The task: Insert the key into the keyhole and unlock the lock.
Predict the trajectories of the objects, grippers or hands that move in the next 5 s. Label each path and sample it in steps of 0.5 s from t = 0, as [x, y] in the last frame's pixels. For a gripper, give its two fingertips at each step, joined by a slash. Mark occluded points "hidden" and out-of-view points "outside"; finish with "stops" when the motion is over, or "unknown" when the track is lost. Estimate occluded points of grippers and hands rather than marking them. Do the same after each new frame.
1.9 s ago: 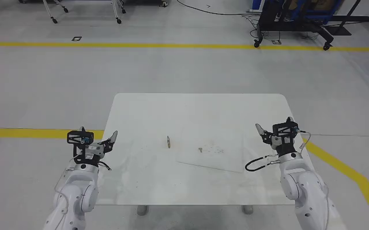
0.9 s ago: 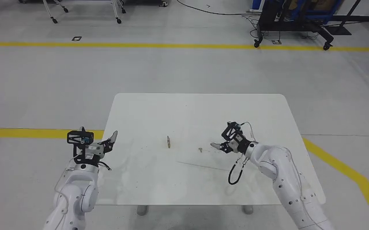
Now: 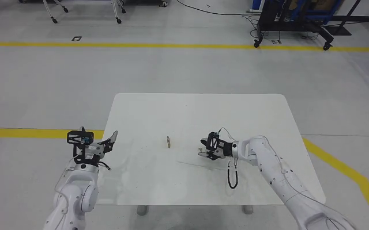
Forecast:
small metal key: [201, 150] [201, 149] [203, 144] [205, 141] [204, 137] [204, 136] [202, 136] [199, 135] [191, 133] [186, 132] [186, 130]
robot's left gripper: [83, 129]/[120, 133] [83, 129]/[120, 133] [83, 129]/[120, 133] [83, 129]/[120, 133] [83, 129]/[120, 133] [94, 121]/[133, 127] [130, 116]/[163, 133] [137, 115]/[167, 136] [164, 127]/[175, 137] [178, 128]/[178, 132] [182, 127]/[183, 131]
robot's right gripper: [198, 156]/[202, 141] [198, 148]/[198, 148] [200, 143]/[200, 143] [203, 141]/[203, 141] [201, 135]/[201, 135] [201, 135]/[201, 135] [200, 135]/[200, 134] [200, 133]/[200, 133] [189, 130]/[189, 130] [188, 126]/[188, 126] [187, 124]/[187, 124]

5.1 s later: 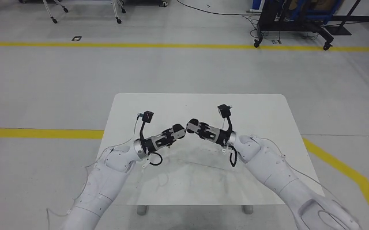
small metal key: [186, 129] [186, 128] [186, 126] [189, 125] [192, 124] stops
robot's left gripper: [184, 129]/[185, 132] [185, 130]/[185, 130] [183, 126]/[183, 127] [181, 125]/[181, 125] [171, 119]/[173, 123] [154, 130]/[173, 152] [161, 138]/[178, 150] [163, 138]/[176, 146] [170, 140]/[171, 141] [170, 138]/[170, 139] [170, 137]/[173, 139]

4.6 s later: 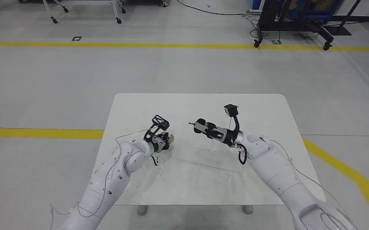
small metal key: [193, 124] [192, 123] [191, 123] [192, 121] [195, 111] [198, 112] [207, 117] [209, 121] [201, 127] [198, 127] [196, 128]
brass padlock: [170, 139] [170, 136] [171, 133] [172, 130] [175, 128] [178, 126] [187, 121] [186, 117] [186, 118] [188, 121] [189, 123]
robot's left gripper: [169, 137]/[172, 140] [171, 138]/[172, 138] [173, 129]/[173, 129] [173, 125]/[173, 125] [179, 122]/[179, 122] [180, 123]/[180, 123] [190, 115]/[190, 115] [188, 113]/[188, 113] [188, 113]/[188, 113] [190, 116]/[190, 116] [192, 120]/[192, 120]
robot's right gripper: [194, 124]/[194, 124] [194, 124]/[194, 124] [194, 124]/[194, 124] [191, 120]/[191, 120] [197, 112]/[197, 112] [197, 112]/[197, 112] [210, 118]/[210, 118] [211, 119]/[211, 119] [200, 128]/[200, 128] [199, 126]/[199, 126] [197, 126]/[197, 126]

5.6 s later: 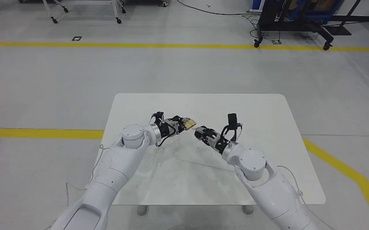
small metal key: [195, 129] [195, 127] [195, 128] [198, 127] [197, 127] [194, 125] [191, 124] [190, 123] stops
brass padlock: [189, 123] [189, 124] [189, 124] [189, 122] [187, 120] [185, 118] [182, 116] stops
robot's left gripper: [191, 119]/[191, 119] [191, 120]/[191, 120] [191, 120]/[191, 120] [190, 119]/[190, 119] [186, 117]/[186, 116] [183, 114]/[183, 114] [181, 111]/[181, 111] stops
robot's right gripper: [196, 128]/[197, 128] [196, 125]/[197, 125] [195, 127]/[195, 127] [199, 125]/[199, 125] [198, 123]/[198, 123] [192, 120]/[192, 120] [195, 121]/[195, 121] [190, 120]/[191, 121] stops

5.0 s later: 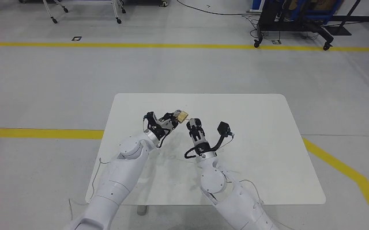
small metal key: [189, 120] [187, 120] [187, 120] [187, 120] [188, 122] [189, 123] [190, 122] [191, 122] [193, 121] [194, 123] [195, 124]
brass padlock: [181, 116] [181, 116] [182, 117] [182, 117] [183, 118] [184, 118] [185, 118] [186, 118] [187, 118] [189, 119] [190, 119]
robot's left gripper: [182, 111]/[182, 111] [183, 112]/[183, 111] [183, 112]/[183, 112] [183, 112]/[183, 111] [183, 112]/[183, 112] [184, 113]/[184, 113] [188, 118]/[188, 118] [193, 119]/[192, 119] [188, 114]/[188, 114] [190, 111]/[190, 111] [191, 114]/[191, 114]
robot's right gripper: [191, 118]/[191, 118] [190, 116]/[190, 116] [189, 118]/[189, 118] [187, 117]/[192, 123] [194, 123]/[194, 123] [193, 123]/[194, 123] [198, 123]/[198, 123] [194, 121]/[194, 121] [201, 117]/[201, 126] [210, 114]/[198, 138] [200, 120]/[194, 134]

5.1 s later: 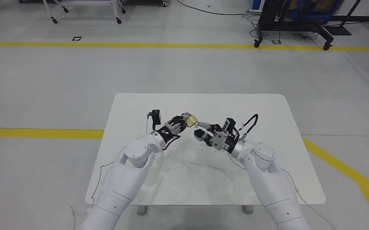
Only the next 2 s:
small metal key: [195, 125] [196, 124] [198, 125] [197, 127] [200, 138]
brass padlock: [190, 120] [191, 120] [192, 120] [191, 121] [195, 131]
robot's left gripper: [190, 114]/[190, 114] [191, 115]/[191, 115] [192, 115]/[192, 114] [191, 114]/[191, 114] [195, 121]/[196, 121]
robot's right gripper: [199, 121]/[195, 132] [197, 124]/[196, 126] [199, 124]/[199, 124] [197, 127]/[197, 128] [233, 111]/[215, 138]

